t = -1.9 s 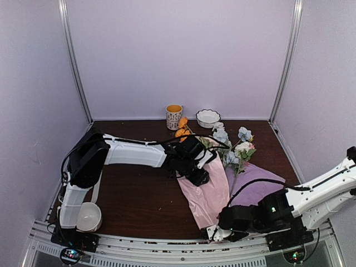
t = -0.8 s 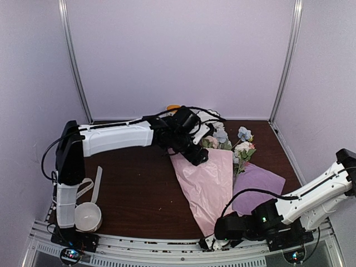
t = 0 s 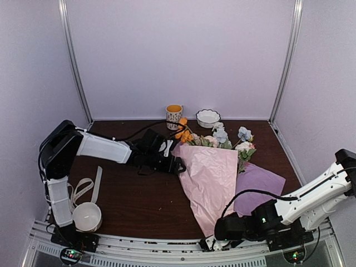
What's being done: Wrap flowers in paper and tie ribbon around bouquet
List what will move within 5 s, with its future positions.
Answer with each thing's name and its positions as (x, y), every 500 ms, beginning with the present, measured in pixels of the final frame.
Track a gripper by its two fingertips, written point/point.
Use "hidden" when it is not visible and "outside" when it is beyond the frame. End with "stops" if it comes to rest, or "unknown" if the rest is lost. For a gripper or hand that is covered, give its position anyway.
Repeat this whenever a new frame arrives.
robot's left gripper: (173, 169)/(185, 170) (184, 171)/(185, 171) (181, 166)/(184, 166) (169, 152)/(176, 155) (198, 203)/(202, 207) (175, 192)/(180, 196) (204, 210)/(208, 215) (207, 214)/(210, 219) stops
robot's right gripper: (219, 230)/(219, 230) (219, 230)/(219, 229) (216, 230)/(216, 230) (216, 234)/(216, 233) (217, 234)/(216, 234) (217, 234)/(217, 234) (217, 234)/(217, 234) (218, 234)/(215, 228) (222, 210)/(227, 191) (246, 156)/(258, 157) (242, 177)/(253, 179)

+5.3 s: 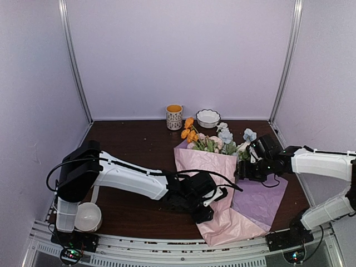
pink and purple wrapping paper: (227, 191) (227, 191) (223, 190) (222, 190) (222, 190) (222, 190) (222, 190) (219, 187) (218, 185) (221, 186) (223, 186)
robot's left gripper: (206, 212)/(210, 219) (204, 210)/(209, 217) (199, 204)/(205, 211) (199, 204)/(204, 211) (199, 204)/(204, 211) (199, 204)/(204, 211) (199, 204)/(205, 211) (199, 205)/(205, 212) (202, 204)/(208, 211) (213, 203)/(219, 211) (224, 207)/(229, 215)
robot's right gripper: (235, 174)/(248, 176) (232, 181)/(244, 181) (221, 174)/(233, 175) (224, 166)/(238, 167) (240, 206)/(257, 206) (241, 222)/(258, 231) (241, 225)/(253, 236) (248, 216)/(248, 216) (241, 204)/(243, 204) (240, 214)/(251, 216) (246, 221)/(257, 224)

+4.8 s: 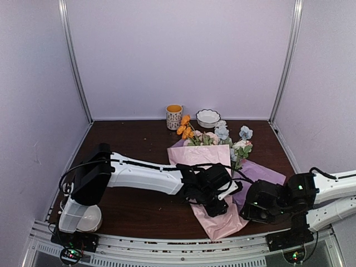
pink and purple wrapping paper: (221, 186) (224, 186) (225, 183) (224, 180) (220, 181) (218, 181) (216, 181) (214, 182) (212, 186) (211, 187) (209, 187)
robot's left gripper: (220, 205)/(225, 213) (224, 208)/(229, 216) (228, 207)/(233, 215) (226, 205)/(232, 211) (215, 195)/(221, 201) (206, 187)/(212, 193) (194, 191)/(201, 197) (196, 192)/(202, 198) (197, 192)/(203, 198) (197, 192)/(203, 198) (200, 192)/(206, 198)
robot's right gripper: (240, 214)/(252, 216) (251, 223)/(259, 226) (255, 213)/(256, 213) (236, 213)/(236, 213) (221, 229)/(221, 228) (219, 231)/(219, 231) (213, 237)/(213, 237) (210, 237)/(210, 228) (212, 207)/(232, 190) (228, 193)/(235, 191) (215, 185)/(215, 185)

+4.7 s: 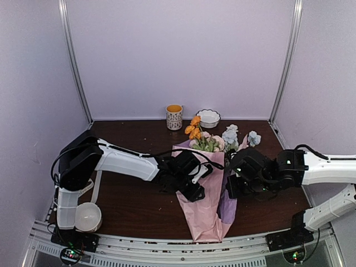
pink and purple wrapping paper: (210, 187) (209, 187) (207, 187) (205, 186) (200, 185) (201, 186) (200, 186) (199, 186) (198, 186) (196, 186) (195, 186)
robot's left gripper: (197, 191)/(204, 198) (202, 193)/(208, 198) (191, 190)/(198, 195) (171, 184)/(181, 187) (182, 186)/(191, 189) (176, 191)/(185, 194) (179, 203)/(191, 212) (181, 212)/(190, 219) (181, 218)/(181, 218) (177, 219)/(177, 219) (174, 218)/(178, 219)
robot's right gripper: (227, 187)/(227, 186) (208, 188)/(208, 188) (202, 193)/(202, 193) (207, 198)/(207, 198) (194, 190)/(194, 190) (190, 202)/(191, 201) (185, 204)/(191, 201) (180, 202)/(190, 201) (183, 186)/(194, 185) (197, 162)/(207, 162) (191, 177)/(200, 177)

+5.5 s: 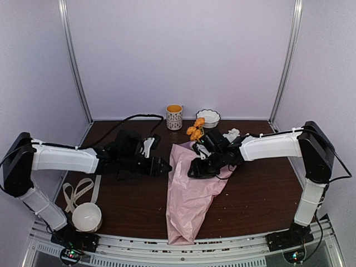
pink and purple wrapping paper: (195, 186) (194, 186) (192, 187) (192, 186) (196, 183) (200, 180) stops
bunch of artificial flowers: (217, 146) (217, 146) (217, 146) (214, 145) (210, 141) (210, 137) stops
robot's left gripper: (163, 169)/(172, 170) (177, 170)/(179, 170) (175, 169)/(175, 169) (175, 171)/(175, 171) (179, 166)/(179, 166) stops
robot's right gripper: (188, 175)/(197, 175) (186, 177)/(195, 177) (203, 171)/(214, 171) (220, 169)/(228, 173) (222, 151)/(224, 152) (223, 158)/(230, 157) (201, 223)/(201, 223) (206, 231)/(206, 230) (208, 220)/(208, 220) (212, 224)/(215, 220) (215, 181)/(228, 184)

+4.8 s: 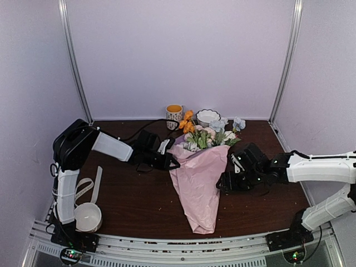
robot's left gripper: (179, 166)/(179, 166) (178, 166)/(178, 166) (178, 166)/(178, 166) (178, 166)/(178, 166) (178, 166)/(178, 166) (178, 166)/(178, 166) (164, 155)/(173, 156) (107, 150)/(119, 149) (100, 171)/(111, 171) (88, 173)/(98, 171) (92, 183)/(92, 183)
robot's right gripper: (216, 186)/(230, 186) (218, 185)/(227, 187) (233, 177)/(243, 177) (221, 174)/(222, 174) (212, 169)/(214, 169) (186, 200)/(187, 200) (186, 203)/(187, 203) stops

